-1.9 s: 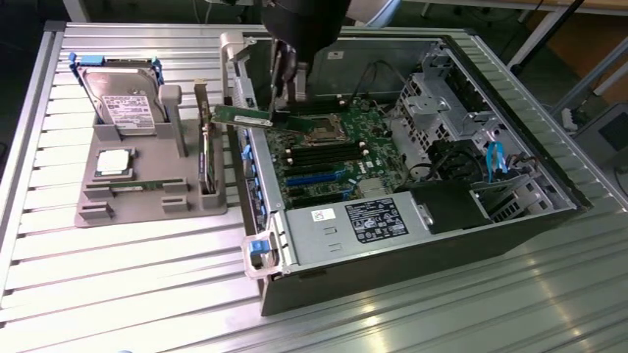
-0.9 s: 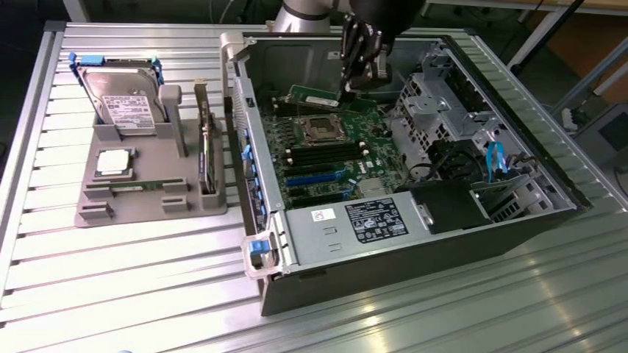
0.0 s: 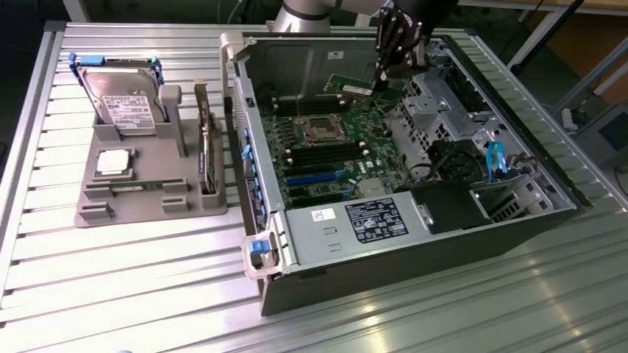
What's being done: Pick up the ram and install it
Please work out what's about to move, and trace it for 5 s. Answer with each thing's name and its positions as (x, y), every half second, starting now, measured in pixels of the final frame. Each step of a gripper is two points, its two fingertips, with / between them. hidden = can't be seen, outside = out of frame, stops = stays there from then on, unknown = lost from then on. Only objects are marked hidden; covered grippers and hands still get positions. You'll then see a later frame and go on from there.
green RAM stick: (365, 89) (381, 90) (386, 95) (374, 105) (361, 115) (349, 125) (341, 132) (339, 145) (336, 154) (334, 153) (331, 153)
gripper: (379, 87)/(379, 88) (397, 87)/(398, 87) (396, 91)/(397, 91) (383, 102)/(383, 103) (366, 114)/(367, 115) (356, 122)/(356, 122) (349, 126)/(349, 127) (350, 141)/(351, 142) (347, 149)/(348, 149) (345, 147)/(345, 148) (341, 146)/(341, 147)

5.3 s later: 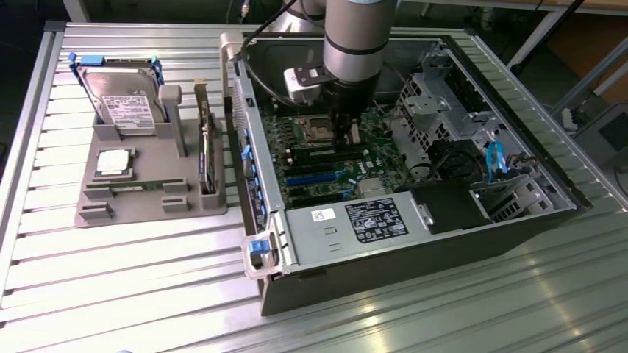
gripper: (340, 147)/(341, 148) (340, 146)/(340, 147) (340, 147)/(340, 147) (340, 148)/(340, 148) (339, 148)/(339, 149) (339, 149)/(339, 149) (336, 149)/(337, 150) (336, 150)/(336, 151) (337, 145)/(338, 149) (343, 135)/(344, 135) (336, 136)/(336, 136)

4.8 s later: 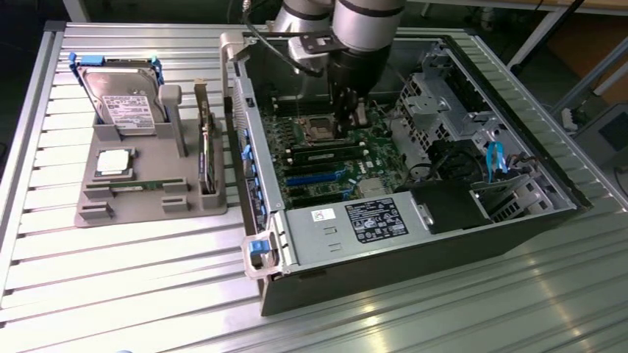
gripper: (337, 136)/(337, 136) (350, 134)/(350, 134) (372, 127)/(372, 127) (388, 126)/(388, 126) (376, 131)/(376, 131) (367, 143)/(367, 143) (365, 146)/(365, 146) (361, 145)/(361, 145) (360, 148)/(360, 148) (355, 142)/(355, 142) (320, 147)/(320, 147)

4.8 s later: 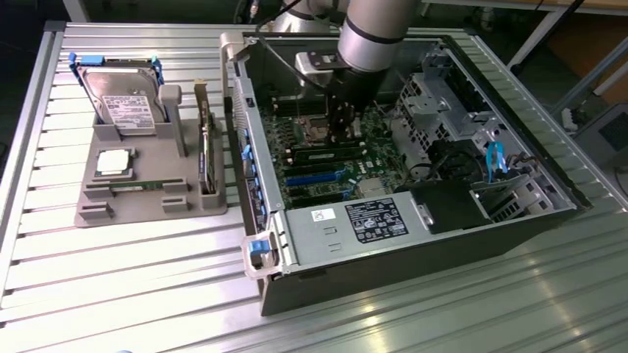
gripper: (333, 145)/(333, 145) (303, 154)/(303, 154) (312, 145)/(312, 145) (334, 141)/(334, 141) (349, 135)/(349, 135) (361, 127)/(361, 127) (370, 116)/(370, 116) stops

